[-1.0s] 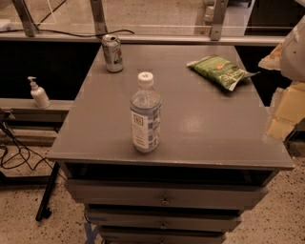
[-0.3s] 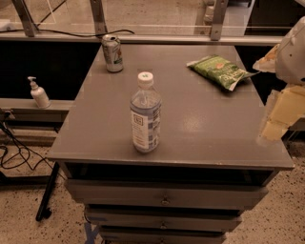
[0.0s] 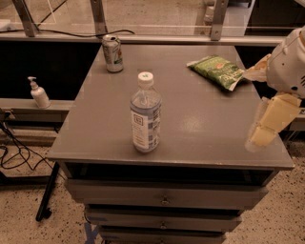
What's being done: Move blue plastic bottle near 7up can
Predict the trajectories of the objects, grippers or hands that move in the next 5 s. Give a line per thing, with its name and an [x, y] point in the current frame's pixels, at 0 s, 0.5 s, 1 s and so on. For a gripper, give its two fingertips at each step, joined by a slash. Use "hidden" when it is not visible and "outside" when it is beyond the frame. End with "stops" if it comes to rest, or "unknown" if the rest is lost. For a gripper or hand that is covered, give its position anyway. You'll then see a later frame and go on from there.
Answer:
clear plastic bottle with white cap: [146, 115] [146, 115] [146, 115] [146, 115] [146, 115] [146, 115] [146, 115] [142, 113] [146, 105] [168, 85] [185, 68]
robot gripper: [244, 75]/[250, 148] [227, 83]/[233, 153] [214, 89]/[219, 154] [213, 89]/[216, 152] [194, 91]/[194, 150] [168, 93]/[165, 148] [142, 96]/[137, 144] [134, 99]/[126, 134] [138, 93]/[129, 121] [159, 76]/[149, 99] [177, 60]/[166, 80]

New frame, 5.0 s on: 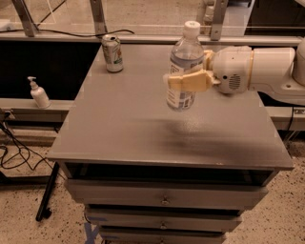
clear plastic bottle with white cap: [185, 68] [174, 54] [157, 38] [142, 34] [133, 34] [132, 36] [132, 40] [132, 43] [131, 45] stops
robot gripper: [177, 60]/[166, 80] [165, 47]/[155, 64] [149, 31]/[140, 45] [134, 27]/[124, 40] [124, 28]/[116, 40] [124, 30]/[116, 41] [124, 33]/[117, 44] [124, 36]/[117, 46] [123, 38]/[116, 49] stops

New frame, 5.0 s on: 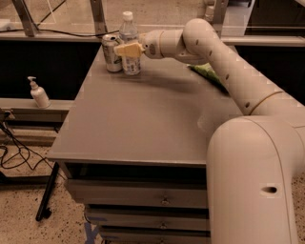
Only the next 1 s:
robot gripper: [123, 37]/[114, 50] [130, 33]/[116, 58] [137, 31]/[122, 59]

